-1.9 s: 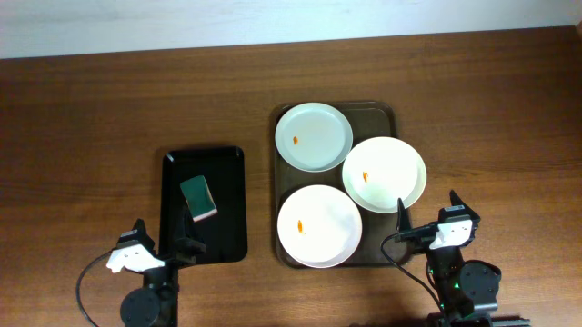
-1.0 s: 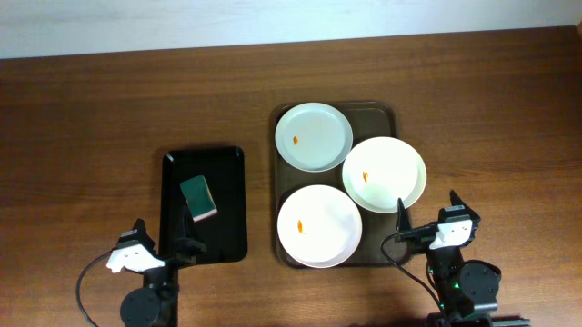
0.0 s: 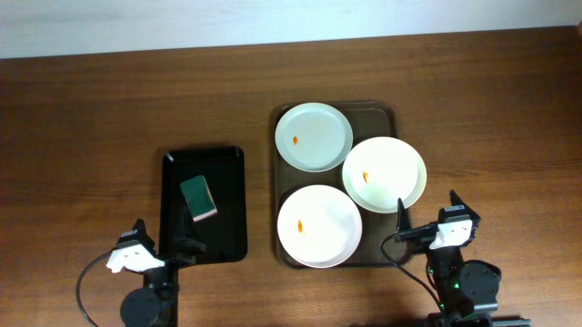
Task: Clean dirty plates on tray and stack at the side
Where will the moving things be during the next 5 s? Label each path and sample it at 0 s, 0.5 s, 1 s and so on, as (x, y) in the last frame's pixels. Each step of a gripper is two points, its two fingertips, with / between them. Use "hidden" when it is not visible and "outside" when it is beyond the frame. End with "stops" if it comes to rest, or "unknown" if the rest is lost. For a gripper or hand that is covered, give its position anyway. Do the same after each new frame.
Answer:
robot's left gripper: (143, 220)/(184, 208) (143, 220)/(184, 208) (143, 220)/(184, 208) (143, 220)/(184, 208) (141, 212)/(183, 204) (130, 147)/(181, 132) (153, 186)/(186, 173) (203, 185)/(203, 185) (206, 195)/(209, 194) (195, 194)/(217, 190) (192, 187)/(207, 184)
robot's right gripper: (402, 200)/(450, 192) (402, 200)/(450, 192) (402, 200)/(450, 192) (408, 198)/(458, 193) (389, 202)/(436, 184) (369, 119)/(407, 118) (316, 163)/(348, 156) (354, 151)/(385, 153) stops

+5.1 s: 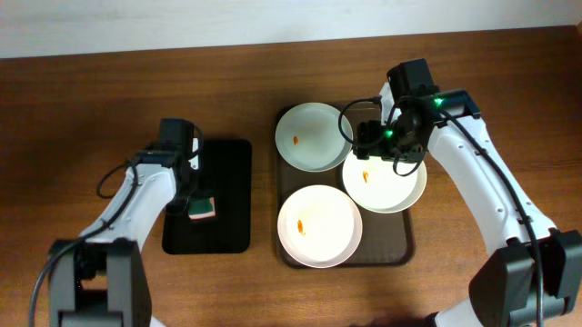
green and yellow sponge: (201, 205) (201, 181) (274, 111) (307, 133) (285, 130) (292, 123) (286, 150) (267, 143) (291, 137) (302, 144) (309, 140)
pale blue plate: (314, 137) (314, 137) (313, 138) (314, 139) (310, 141) (311, 144) (312, 144) (313, 147) (329, 142) stops
cream plate: (384, 174) (384, 174) (384, 174) (384, 174) (383, 176) (384, 178) (384, 178) (385, 183) (391, 191) stops
robot's left gripper: (190, 192)/(211, 189) (203, 174)/(203, 174) (272, 108)/(273, 108) (310, 127)/(311, 127) (280, 126)/(280, 126) (296, 111)/(296, 111) (289, 144)/(290, 144) (242, 138)/(243, 138) (306, 128)/(307, 128) (316, 141)/(317, 141) (295, 114)/(295, 115)
robot's right gripper: (354, 150)/(385, 153) (349, 140)/(376, 139) (344, 136)/(348, 135) (347, 135)/(347, 135) (346, 138)/(346, 138) (347, 140)/(347, 140) (347, 141)/(347, 141) (347, 145)/(347, 145) (368, 141)/(369, 141) stops

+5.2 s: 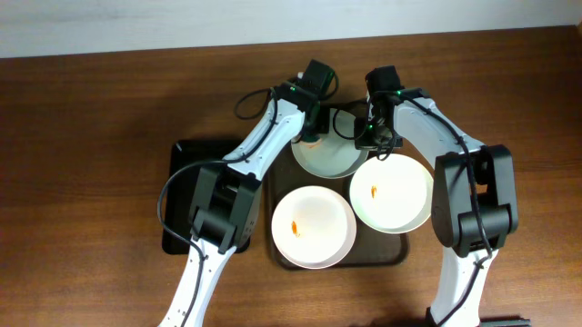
green and yellow sponge: (311, 137) (307, 142) (251, 126) (218, 169) (196, 199) hidden hidden hidden (190, 197) stops
pale blue plate: (330, 143) (331, 143) (329, 143) (329, 145) (328, 134) (290, 134) (243, 138) (249, 126) (373, 116) (484, 137) (489, 147)
robot's left gripper: (312, 125)/(312, 125) (313, 135)/(314, 135) (261, 121)/(262, 121) (205, 136)/(206, 136) (186, 198)/(203, 193) (68, 199)/(106, 168) (66, 204)/(102, 170) (66, 204)/(102, 170) (77, 195)/(113, 166) (97, 185)/(135, 160) (168, 188)/(192, 182)
robot's right gripper: (367, 145)/(368, 145) (368, 144)/(369, 144) (367, 145)/(367, 145) (365, 146)/(371, 146) (365, 131)/(366, 131) (273, 126)/(273, 125) (232, 117)/(232, 117) (238, 128)/(238, 128) (421, 94)/(422, 94) (521, 162)/(529, 171) (386, 123)/(407, 128)

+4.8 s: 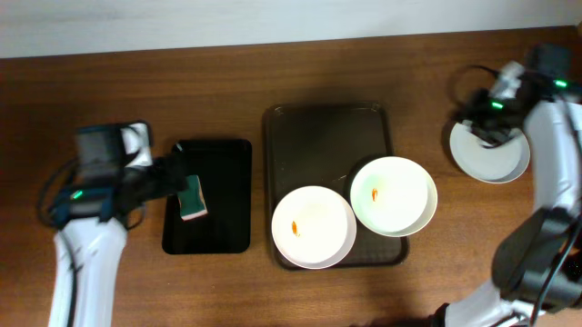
green and yellow sponge: (190, 197) (198, 197) (206, 196) (214, 186) (219, 201) (218, 197) stops
cream plate: (393, 196) (393, 196) (393, 196) (393, 196) (393, 196) (376, 157) (362, 143) (357, 146) (352, 148) (339, 139) (338, 142)
small black tray: (208, 196) (215, 194) (222, 192) stops
robot's left gripper: (142, 177)/(179, 166) (195, 190)/(195, 190) (209, 185)/(209, 185) (217, 173)/(217, 173) (224, 188)/(224, 188) (221, 183)/(221, 183) stops
robot's right gripper: (453, 115)/(470, 128) (357, 133)/(379, 134) (358, 133)/(380, 134) (358, 132)/(380, 132) (370, 157)/(388, 158) (350, 163)/(350, 163) (350, 133)/(362, 131) (393, 119)/(405, 117) (371, 129)/(382, 124) (369, 122)/(371, 120) (373, 152)/(379, 153)

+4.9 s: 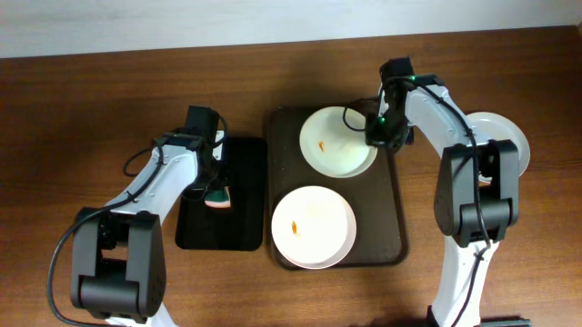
green and yellow sponge: (217, 196) (216, 193) (218, 171) (289, 134) (348, 124) (329, 148) (316, 138) (236, 153) (216, 162) (215, 167) (215, 173)
cream plate: (338, 142) (338, 145) (338, 146) (338, 144) (338, 144) (335, 147) (335, 148) (345, 144) (346, 139) (343, 134) (341, 130)
robot's left gripper: (221, 183)/(221, 183) (218, 177)/(218, 177) (222, 164)/(222, 164) (286, 115)/(286, 115) (350, 118)/(350, 118) (328, 141)/(328, 141) (297, 131)/(297, 131) (226, 135)/(226, 135) (217, 156)/(217, 156) (220, 162)/(220, 162) (220, 161)/(220, 161)
robot's right gripper: (375, 145)/(376, 145) (368, 149)/(381, 149) (369, 148)/(383, 149) (375, 144)/(375, 144) (375, 145)/(375, 145) (372, 149)/(372, 149) (372, 153)/(372, 153) (378, 148)/(378, 148) (381, 110)/(381, 110) (374, 109)/(374, 108) (375, 113)/(375, 113)

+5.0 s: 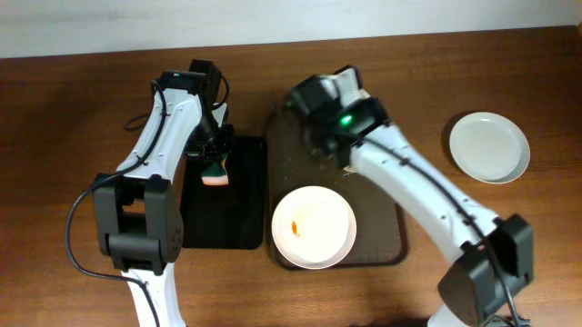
green and yellow sponge: (215, 173) (215, 173) (216, 175) (221, 180) (218, 175) (222, 192) (251, 176) (284, 167) (306, 182) (246, 175) (229, 188)
cream plate: (341, 130) (435, 140) (489, 146) stops
pinkish white plate: (314, 227) (314, 227) (314, 227) (314, 227) (317, 221) (332, 192) (338, 178) (336, 178) (335, 180) (336, 182) (344, 163)
robot's left gripper: (220, 161)/(220, 161) (220, 161)/(220, 161) (220, 161)/(220, 161) (227, 171)/(227, 171) (219, 154)/(219, 154) (228, 179)/(228, 179) (231, 153)/(231, 153) (332, 158)/(332, 158) (315, 172)/(315, 172) (263, 149)/(263, 149) (232, 176)/(232, 176)
robot's right gripper: (375, 113)/(375, 113) (556, 152)/(556, 153) (487, 133)/(501, 144) (349, 194)/(367, 189) (354, 218)/(354, 218) (378, 176)/(378, 176) (374, 176)/(381, 176) (373, 177)/(374, 177) (372, 181)/(373, 181) (372, 183)/(372, 183) (374, 142)/(374, 142)

